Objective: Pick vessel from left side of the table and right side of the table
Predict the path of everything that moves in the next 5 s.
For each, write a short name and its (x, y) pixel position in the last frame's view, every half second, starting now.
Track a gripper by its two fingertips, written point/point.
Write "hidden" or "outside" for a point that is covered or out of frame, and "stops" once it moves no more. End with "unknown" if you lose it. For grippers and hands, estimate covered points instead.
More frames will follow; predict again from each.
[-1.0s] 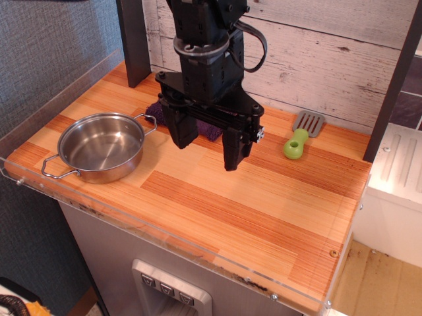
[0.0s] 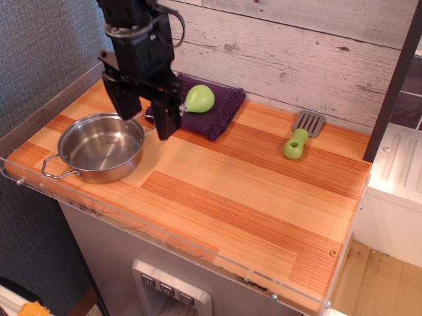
steel pot with two handles: (101, 147) (101, 147) (101, 147) (95, 155) (88, 156) (125, 135) (229, 188) (260, 218) (266, 211) (274, 216) (274, 216)
black robot gripper: (129, 118)/(164, 138) (108, 131)/(141, 152) (107, 161)/(140, 183) (116, 171)/(132, 182) (110, 170)/(121, 179) (151, 142)/(163, 151) (261, 199)/(273, 208) (290, 244)/(303, 255) (292, 242)/(306, 254) (275, 191)/(317, 218) (179, 128)/(232, 149)

